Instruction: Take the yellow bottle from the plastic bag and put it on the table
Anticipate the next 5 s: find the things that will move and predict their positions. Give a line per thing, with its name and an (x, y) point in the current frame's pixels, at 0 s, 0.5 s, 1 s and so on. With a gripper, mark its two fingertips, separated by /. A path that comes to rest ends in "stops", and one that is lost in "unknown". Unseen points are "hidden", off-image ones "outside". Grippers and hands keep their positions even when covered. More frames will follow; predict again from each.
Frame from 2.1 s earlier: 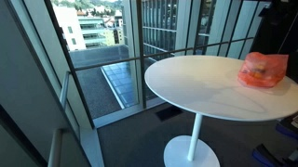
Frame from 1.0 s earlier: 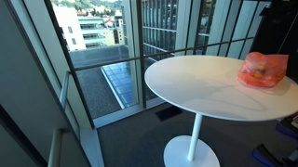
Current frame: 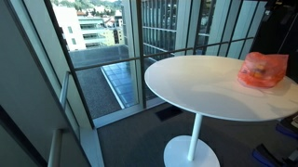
gripper: (284, 24)/(267, 22) (283, 24)/(266, 22) (284, 31)/(268, 30) (287, 39)/(272, 37) (290, 42)/(275, 41) (287, 44)/(273, 44) (284, 52)/(270, 52) (279, 58)/(266, 58) (273, 61)/(260, 62) (268, 62)/(256, 62) (265, 63)/(253, 63)

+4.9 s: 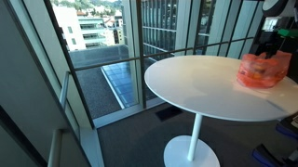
orange plastic bag: (263, 70) (263, 70) (263, 69) (261, 70) (259, 72) (259, 73) (258, 73) (258, 74) (258, 74) (258, 75) (257, 72)
gripper: (266, 63)/(254, 63) (264, 63)/(252, 64) (263, 61)/(252, 61) (265, 64)/(254, 64) (267, 66)/(255, 66) (268, 66)/(256, 66) (265, 65)/(253, 65) (265, 66)/(253, 66) (267, 68)/(254, 68) (267, 70)/(255, 71) (263, 70)/(255, 70)

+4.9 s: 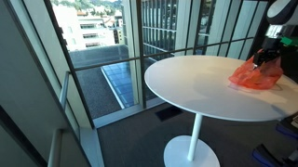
yellow bottle: (257, 74) (254, 67) (250, 61) (248, 63) (246, 64) (241, 68) (232, 75) (225, 79) (221, 80) (219, 80) (218, 81)
gripper: (263, 71)/(256, 71) (261, 65)/(253, 65) (257, 58)/(250, 58) (253, 58)/(246, 58) (253, 58)/(246, 58) (247, 63)/(241, 64) (236, 70)/(231, 72) (229, 74)/(224, 76) (226, 75)/(221, 77) (227, 74)/(220, 77) (228, 72)/(220, 75)

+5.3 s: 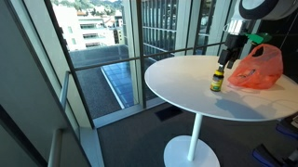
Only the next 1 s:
gripper: (229, 69)/(221, 72) (242, 58)/(233, 60) (260, 49)/(247, 51)

